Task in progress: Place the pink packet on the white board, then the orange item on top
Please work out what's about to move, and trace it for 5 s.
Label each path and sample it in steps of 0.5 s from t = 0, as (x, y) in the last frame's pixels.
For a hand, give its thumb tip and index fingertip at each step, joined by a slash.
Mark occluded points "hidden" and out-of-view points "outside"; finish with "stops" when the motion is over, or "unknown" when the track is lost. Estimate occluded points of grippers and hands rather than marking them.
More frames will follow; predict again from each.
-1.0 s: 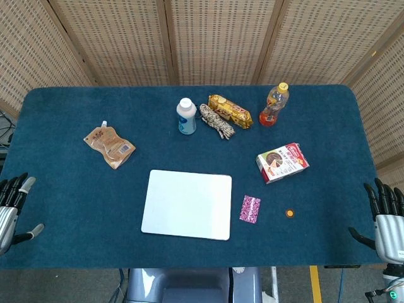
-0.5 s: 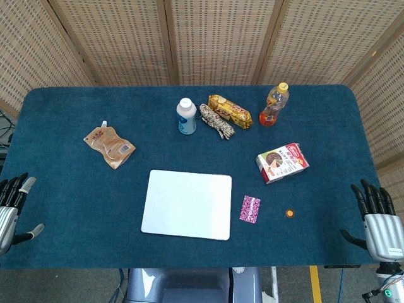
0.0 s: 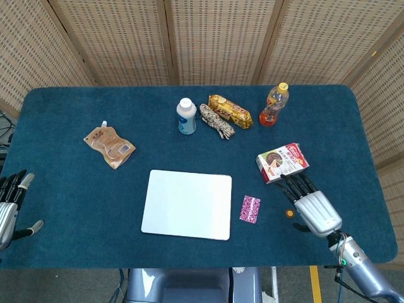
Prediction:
pink patterned packet: (250, 209) (250, 209) (250, 209) (250, 209) (250, 209) (251, 211) (251, 212) (244, 206) (229, 198) (207, 201) (198, 201)
left robot hand: (42, 222)/(33, 175) (45, 220)/(37, 173) (46, 220)/(39, 173) stops
right robot hand: (294, 225)/(278, 184) (256, 215)/(236, 191) (252, 213)/(237, 197) (250, 213)/(237, 201) (250, 213)/(238, 203) (250, 214)/(238, 203) (249, 214)/(237, 203) (242, 208)/(230, 197) (226, 202)/(212, 187) (203, 203)/(185, 182) (216, 199)/(201, 177)

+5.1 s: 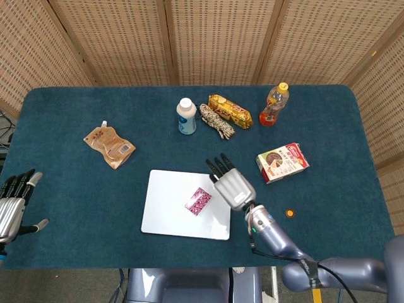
small round orange disc: (290, 213) hidden (290, 213) (290, 213) (290, 213) (290, 213) (289, 215) (276, 214) (244, 207) (220, 201) hidden
right robot hand: (223, 198)/(210, 176) (282, 212)/(270, 187) (292, 218)/(287, 203) (292, 218)/(287, 206) (292, 218)/(287, 206) (292, 218)/(286, 207) (291, 220)/(286, 208) (279, 219)/(273, 207) (247, 212)/(239, 199) (217, 204)/(207, 190) (204, 199)/(194, 187)

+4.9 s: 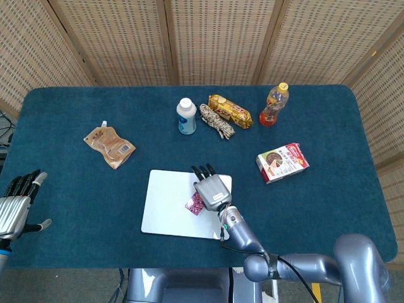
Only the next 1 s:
right robot hand: (205, 199)/(195, 186) (199, 201)/(189, 189) (199, 202)/(186, 182)

